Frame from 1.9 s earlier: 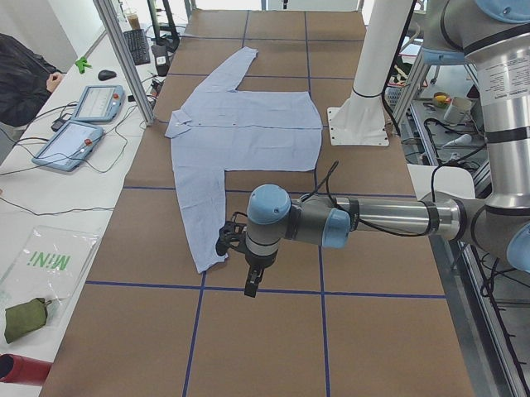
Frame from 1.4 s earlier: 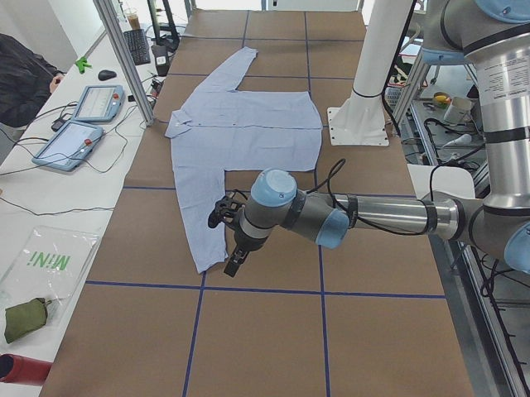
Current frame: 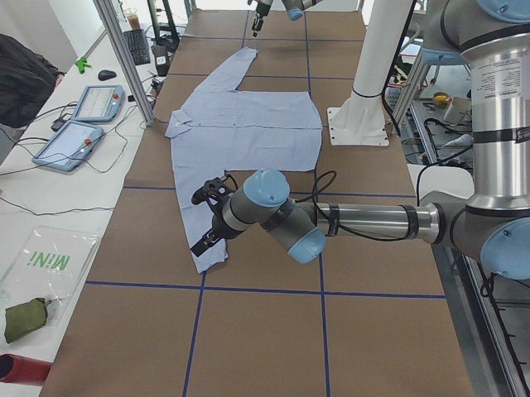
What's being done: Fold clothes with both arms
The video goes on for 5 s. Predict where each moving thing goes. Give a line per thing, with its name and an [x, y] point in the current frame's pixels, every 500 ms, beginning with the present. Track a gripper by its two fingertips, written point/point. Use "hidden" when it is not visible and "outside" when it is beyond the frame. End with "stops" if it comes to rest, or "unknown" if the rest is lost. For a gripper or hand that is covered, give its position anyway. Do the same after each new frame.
robot's right gripper: [254, 37]/[252, 31] [253, 44]/[254, 39] [254, 50]/[255, 45] [254, 52]/[255, 48] [254, 53]/[255, 50] [254, 53]/[255, 51] [252, 52]/[252, 52] [239, 51]/[239, 51] [217, 77]/[217, 77] [216, 104]/[216, 104] [223, 119]/[223, 119]

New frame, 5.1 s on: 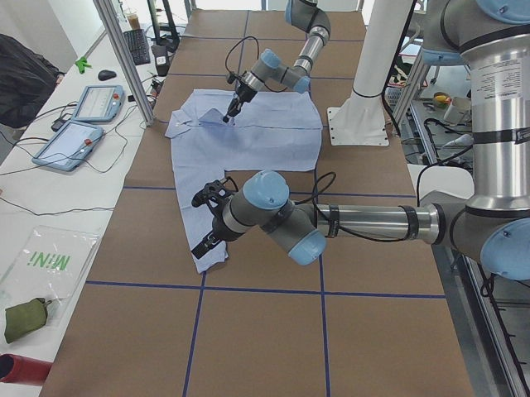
robot's left gripper: [197, 253]/[219, 234] [197, 254]/[219, 235] [197, 257]/[219, 237] [197, 272]/[219, 252] [207, 278]/[221, 253] [205, 272]/[215, 246] [214, 261]/[219, 239] [217, 264]/[221, 246] [217, 264]/[220, 250] [219, 250]/[219, 250] [217, 216]/[217, 216]
robot's right gripper: [224, 121]/[224, 121] [227, 127]/[227, 126] [227, 126]/[228, 116] [222, 108]/[223, 95] [222, 60]/[221, 50] [228, 33]/[225, 26] [231, 24]/[228, 18] stops

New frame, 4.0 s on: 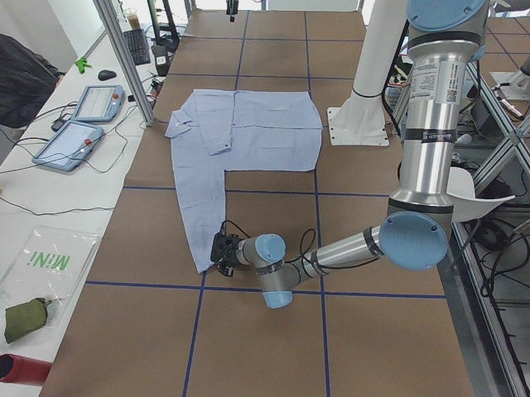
light blue long-sleeved shirt: [234, 146] [234, 145] [235, 143] [237, 140] [239, 136] [241, 134] [242, 133] stops
robot's left gripper: [217, 264]/[220, 250] [219, 250]/[219, 250] [217, 216]/[217, 216] [212, 170]/[212, 170] [218, 127]/[218, 127] [225, 103]/[225, 103] [235, 92]/[235, 91] [239, 93]/[239, 93] [241, 96]/[241, 88] [255, 104]/[258, 88] [264, 118]/[267, 100]
robot's right gripper: [231, 23]/[228, 17] [232, 22]/[228, 16] [232, 23]/[229, 16] [233, 23]/[230, 16] [234, 22]/[230, 16] [234, 22]/[231, 16] [234, 23]/[231, 16] [235, 23]/[231, 16] [235, 23]/[232, 17] [245, 39]/[243, 33] [276, 66]/[275, 59]

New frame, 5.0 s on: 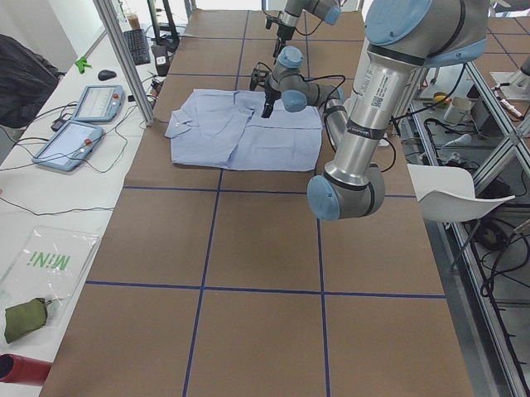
robot's left gripper: [263, 116]/[267, 99] [283, 140]/[285, 123] [306, 159]/[305, 142] [308, 168]/[306, 153] [307, 171]/[306, 159] [307, 171]/[306, 160] [308, 172]/[306, 162] [309, 172]/[308, 163] [309, 168]/[309, 167] stops
robot's right gripper: [273, 65]/[272, 57] [298, 76]/[297, 68] [300, 77]/[299, 69] [301, 77]/[300, 69] [301, 77]/[300, 69] [302, 78]/[300, 69] [302, 78]/[300, 70] [302, 78]/[300, 70] [302, 78]/[300, 70] [306, 83]/[305, 75] [306, 90]/[306, 83]

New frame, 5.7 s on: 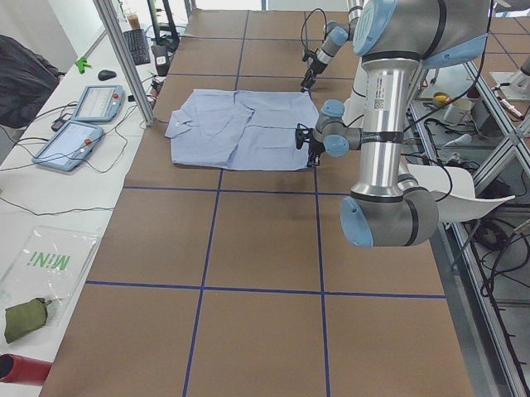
light blue long-sleeved shirt: [244, 131] [244, 131] [244, 131] [244, 131] [245, 130] [246, 129] [250, 125] [254, 122] [248, 125] [240, 129] [237, 130]
robot's left gripper: [308, 166]/[308, 166] [308, 166]/[308, 166] [308, 166]/[308, 166] [308, 166]/[308, 166] [308, 165]/[308, 165] [309, 157]/[309, 157] [320, 129]/[320, 129] [314, 108]/[314, 107] [277, 119]/[277, 118] [244, 125]/[244, 125] [215, 139]/[215, 138]
robot's right gripper: [302, 92]/[301, 87] [301, 94]/[301, 89] [303, 94]/[302, 90] [303, 95]/[303, 91] [304, 94]/[304, 94] [304, 90]/[304, 90] [309, 66]/[309, 66] [304, 49]/[304, 48] [273, 58]/[273, 58] [239, 64]/[239, 64] [218, 78]/[218, 78]

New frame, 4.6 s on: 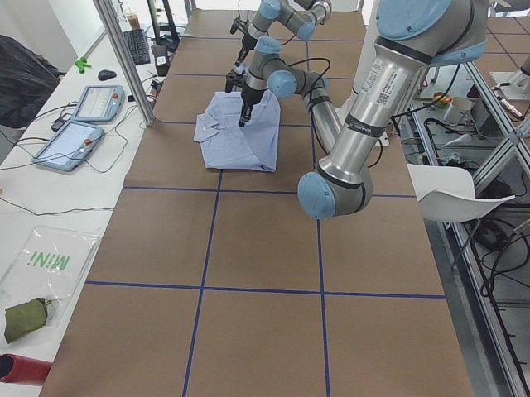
light blue long-sleeved shirt: [239, 130] [236, 130] [233, 130] [230, 132] [228, 134] [228, 134] [228, 134] [228, 134] [228, 133] [223, 136] [215, 140]
robot's left gripper: [241, 126]/[241, 126] [212, 140]/[213, 140] [199, 154]/[199, 154] [193, 156]/[193, 156] [196, 155]/[200, 147] [216, 159]/[223, 144] [244, 175]/[250, 158] [256, 175]/[259, 162] [258, 166]/[258, 166] [249, 169]/[249, 168] [204, 181]/[204, 181]
robot's right gripper: [236, 66]/[236, 66] [216, 78]/[217, 78] [211, 78]/[212, 78] [211, 77]/[211, 77] [212, 82]/[214, 75] [215, 81]/[218, 71] [218, 79]/[221, 69] [219, 80]/[221, 70] [219, 80]/[221, 70] [221, 83]/[223, 73] [224, 85]/[226, 75]

